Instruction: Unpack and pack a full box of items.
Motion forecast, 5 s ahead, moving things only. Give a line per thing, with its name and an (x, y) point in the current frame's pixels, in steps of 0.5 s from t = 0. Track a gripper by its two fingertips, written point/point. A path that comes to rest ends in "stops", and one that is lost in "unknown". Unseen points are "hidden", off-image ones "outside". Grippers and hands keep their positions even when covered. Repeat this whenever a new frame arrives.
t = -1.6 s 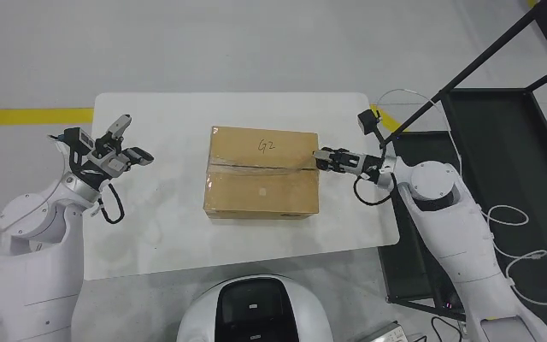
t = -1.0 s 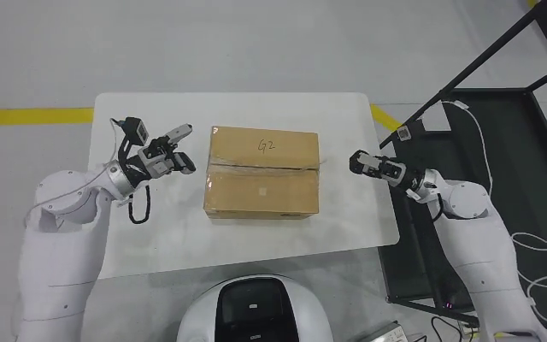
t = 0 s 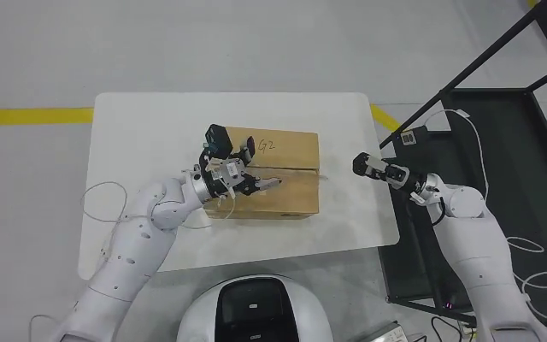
brown cardboard box: (262, 173) (262, 173) (262, 173) (262, 173) (262, 173) (267, 173) (270, 174) stops
robot's left gripper: (259, 142)/(280, 185) (258, 140)/(280, 185) (262, 140)/(281, 190) (273, 143)/(285, 192) (281, 168)/(281, 170) (287, 151)/(287, 151) (291, 161)/(291, 161) (293, 166)/(293, 166) (290, 152)/(298, 195) (279, 133)/(301, 182) (238, 139)/(258, 185)
robot's right gripper: (370, 159)/(352, 159) (369, 159)/(351, 159) (373, 156)/(359, 160) (385, 157)/(370, 164) (385, 156)/(369, 164) (391, 155)/(373, 164) (389, 156)/(372, 165) (387, 156)/(371, 165) (386, 155)/(371, 164) (384, 155)/(370, 164) (357, 158)/(347, 171)

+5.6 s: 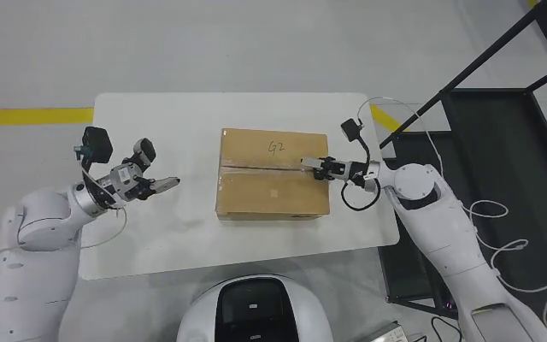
robot's left gripper: (158, 144)/(179, 184) (131, 148)/(155, 184) (118, 143)/(144, 176) (93, 148)/(121, 178) (86, 143)/(118, 183) stops
robot's right gripper: (302, 160)/(313, 168) (310, 157)/(322, 164) (270, 160)/(278, 170) (230, 162)/(240, 171) (214, 154)/(227, 166) (231, 148)/(246, 162) (257, 147)/(269, 161) (277, 148)/(284, 161) (253, 148)/(264, 162) (268, 152)/(280, 164) (298, 147)/(307, 162)

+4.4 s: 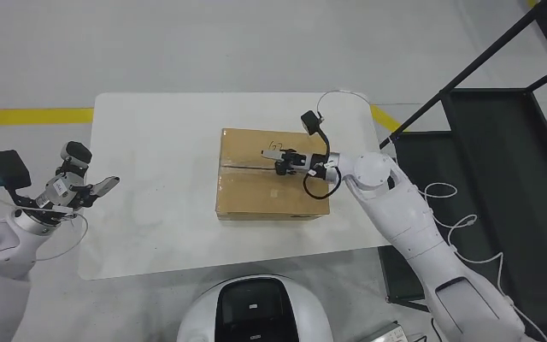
robot's right gripper: (263, 151)/(275, 163) (292, 148)/(302, 163) (313, 148)/(322, 162) (351, 143)/(344, 154) (307, 155)/(307, 166) (270, 160)/(273, 171) (287, 152)/(294, 165) (316, 148)/(319, 164) (366, 131)/(353, 149) (378, 129)/(361, 146) (378, 129)/(361, 146)

